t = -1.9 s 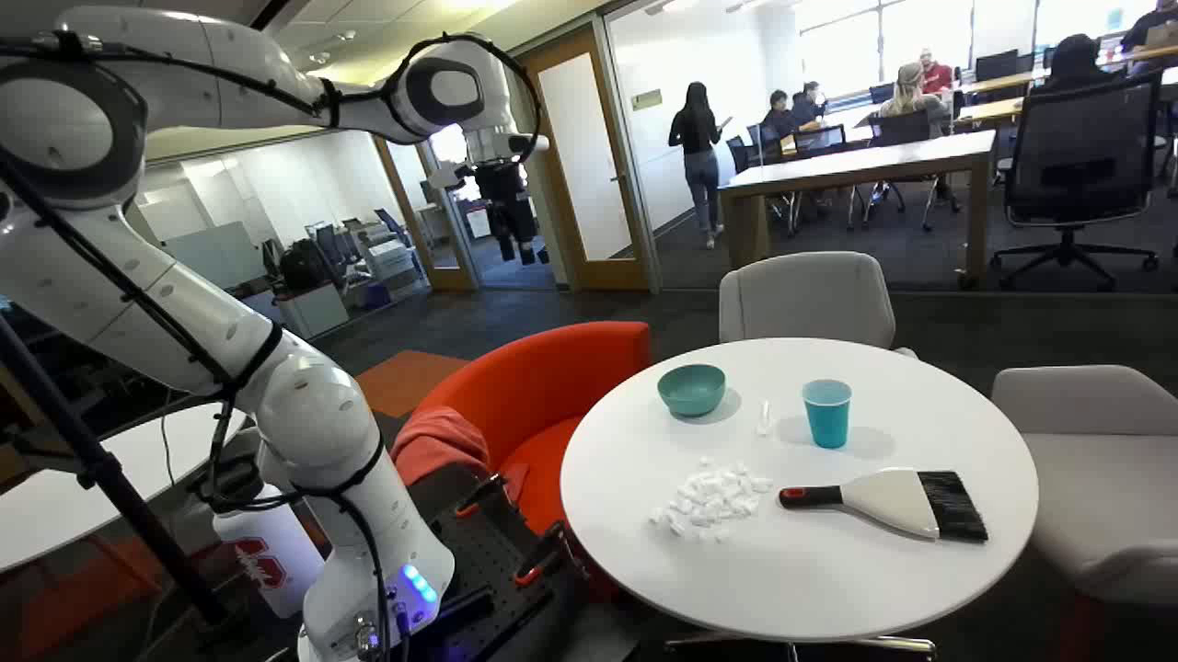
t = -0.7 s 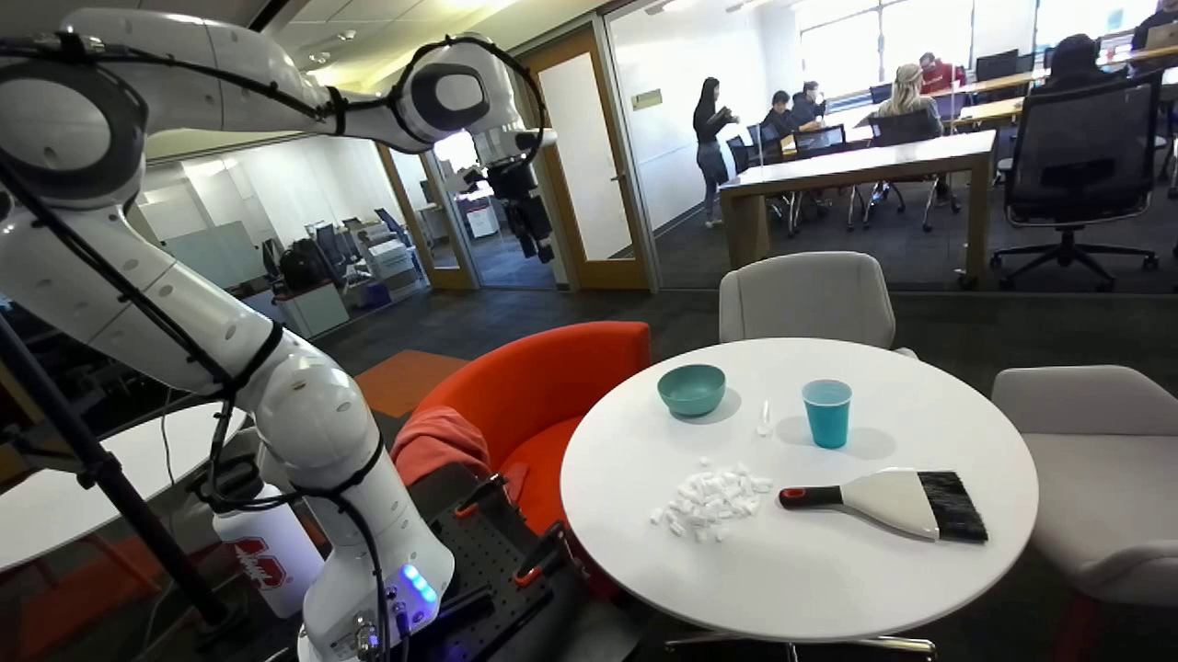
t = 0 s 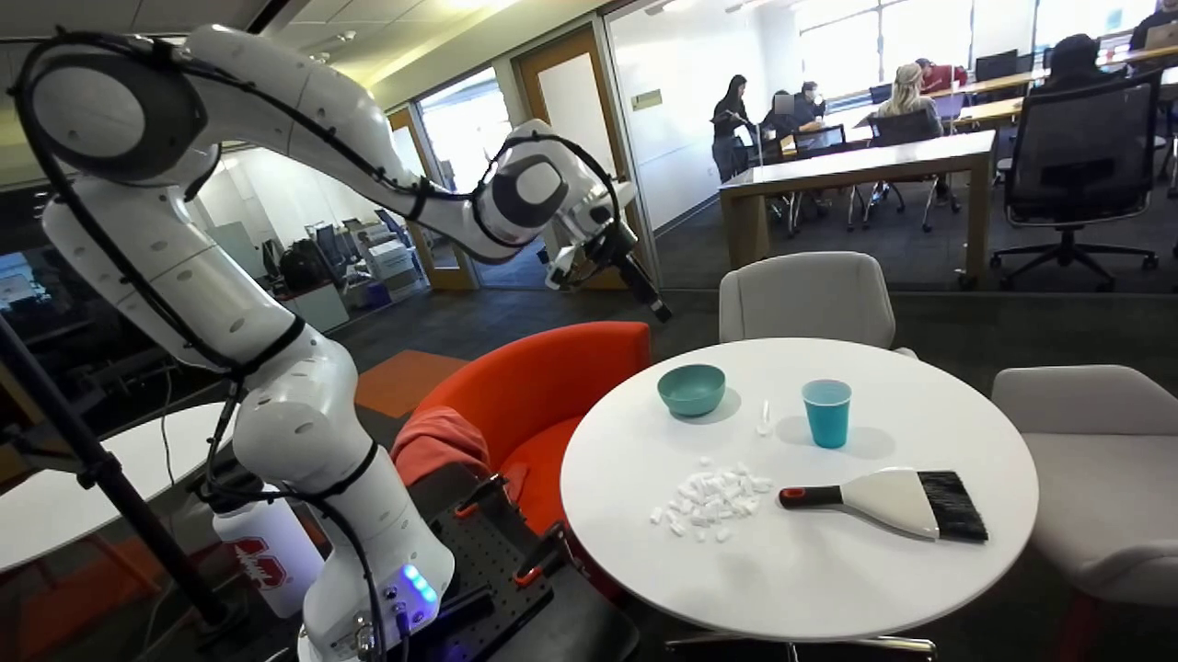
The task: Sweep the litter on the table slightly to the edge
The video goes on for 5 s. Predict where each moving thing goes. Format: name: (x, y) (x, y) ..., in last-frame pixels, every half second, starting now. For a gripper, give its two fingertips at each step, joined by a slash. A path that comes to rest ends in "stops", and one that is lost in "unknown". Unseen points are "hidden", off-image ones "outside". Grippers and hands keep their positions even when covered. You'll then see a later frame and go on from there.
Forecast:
gripper: (669, 316)/(662, 302) (702, 375)/(701, 356) (712, 379)/(712, 355) (742, 431)/(741, 401) (759, 447)/(754, 416) (771, 438)/(770, 406) (781, 470)/(783, 436) (794, 489)/(794, 456) (817, 500)/(812, 466) (828, 508)/(821, 474) (835, 512)/(828, 478)

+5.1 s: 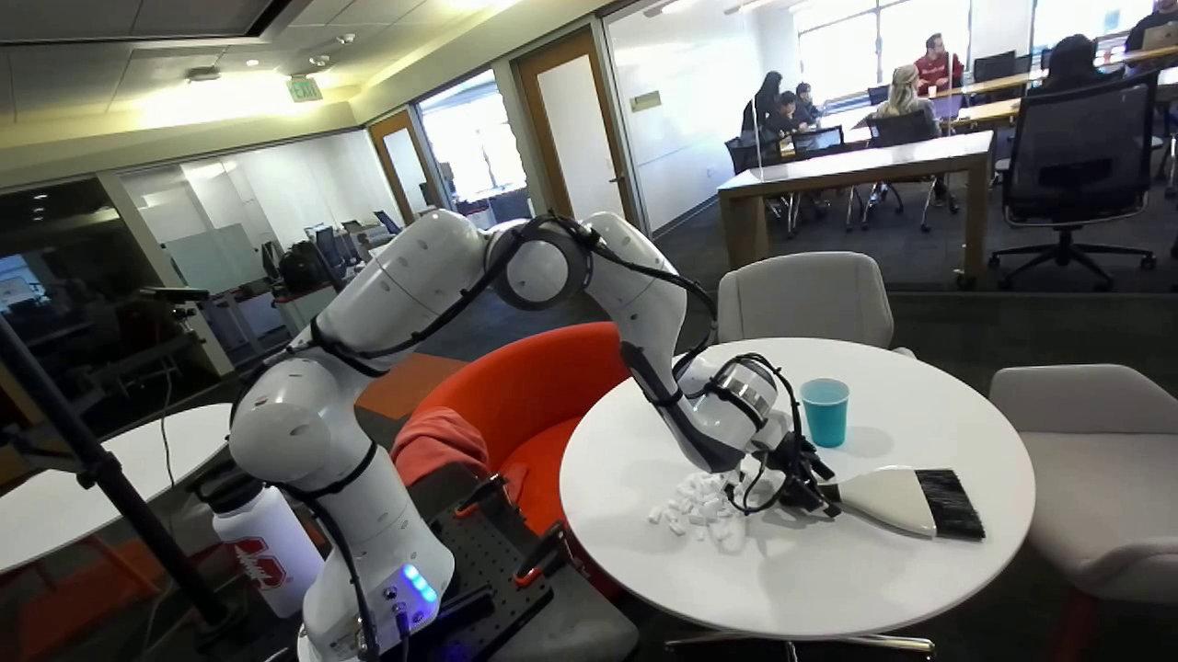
white hand brush with black bristles: (896, 502) (896, 501) (894, 499) (891, 497) (875, 493) (830, 494) (777, 491) (721, 475) (680, 461) (648, 446) (659, 440)
pile of white litter scraps: (710, 500) (710, 500) (710, 500) (710, 500) (710, 500) (710, 500) (710, 500) (705, 502) (691, 503) (679, 504) (676, 502)
gripper: (835, 512)/(829, 478) (841, 507)/(837, 484) (841, 504)/(837, 483) (835, 500)/(834, 487) (825, 477)/(827, 464) (782, 468)/(786, 455) (732, 470)/(737, 456) (679, 458)/(684, 446) (643, 442)/(648, 431) (613, 427)/(617, 417) (623, 417)/(626, 407)

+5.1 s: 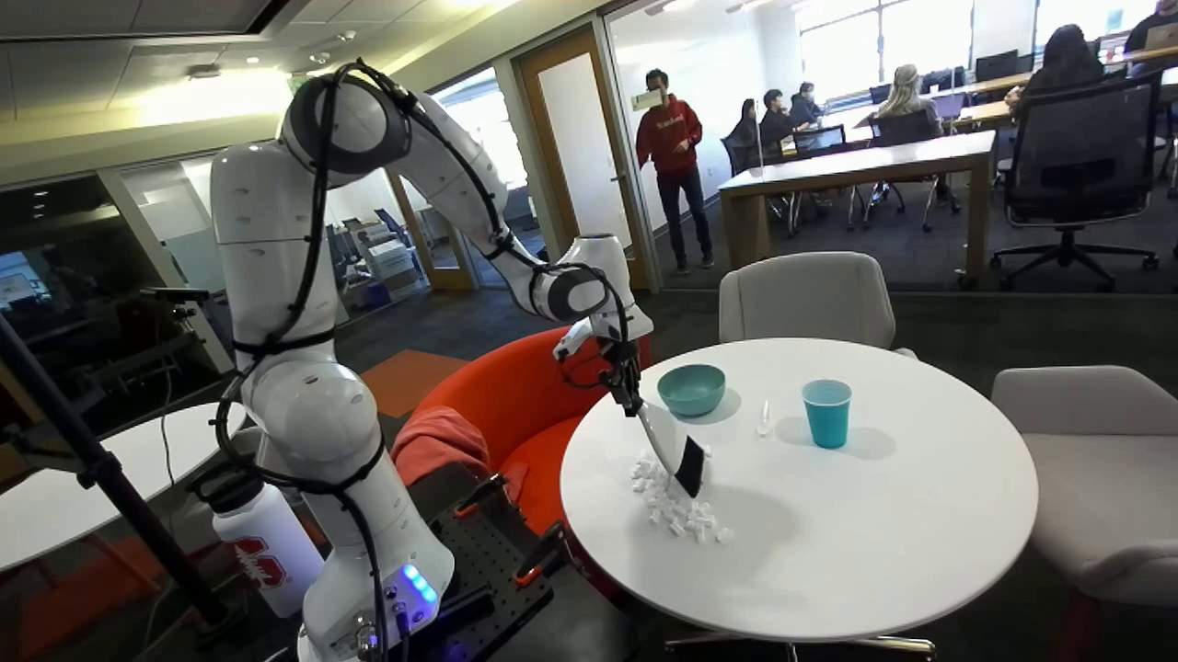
white hand brush with black bristles: (665, 440) (689, 449) (714, 458) (702, 467) (691, 477) (684, 489) (679, 501) (647, 488) (617, 466) (650, 445) (683, 425)
pile of white litter scraps: (675, 502) (675, 502) (675, 502) (675, 502) (675, 502) (674, 501) (670, 499) (654, 488) (633, 469) stops
gripper: (634, 415)/(638, 405) (684, 414)/(690, 403) (670, 432)/(681, 421) (661, 438)/(671, 427) (646, 450)/(657, 438) (642, 458)/(653, 445) (638, 472)/(649, 459) (607, 465)/(617, 453) (571, 449)/(580, 438) (585, 426)/(593, 414) (616, 389)/(623, 377)

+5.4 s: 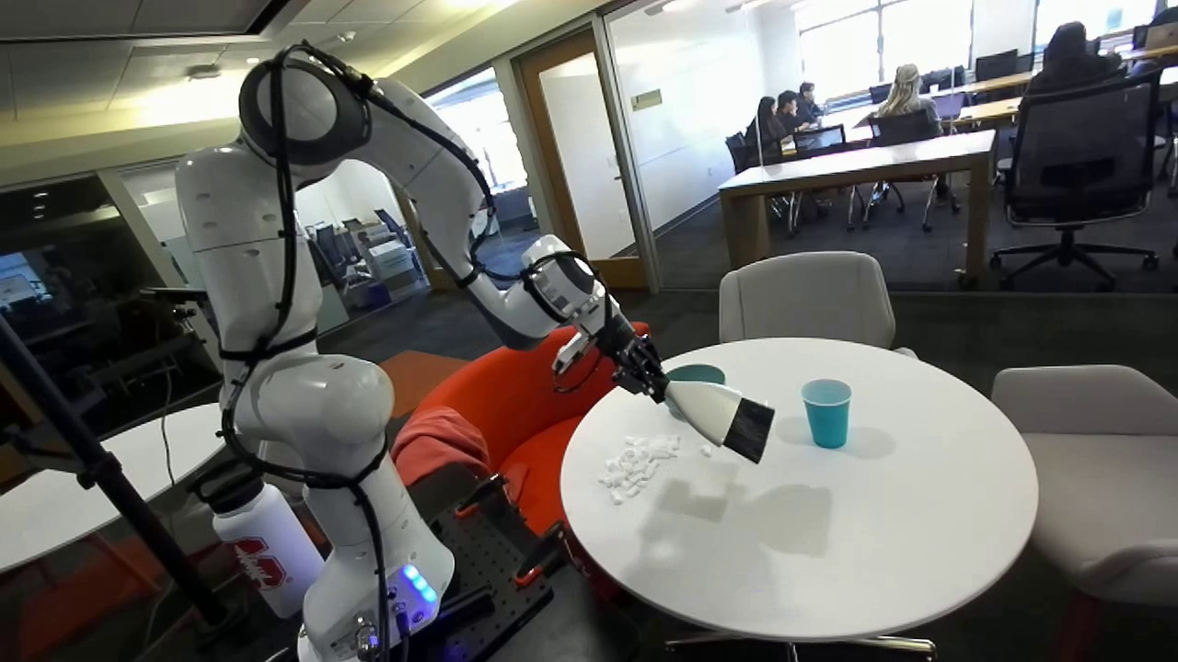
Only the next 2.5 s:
white hand brush with black bristles: (709, 408) (751, 449) (772, 480) (784, 491) (788, 504) (793, 516)
gripper: (662, 399)/(668, 387) (704, 437)/(711, 425) (719, 470)/(726, 457) (736, 483)/(742, 469) (739, 497)/(747, 478) (733, 446)/(743, 410)

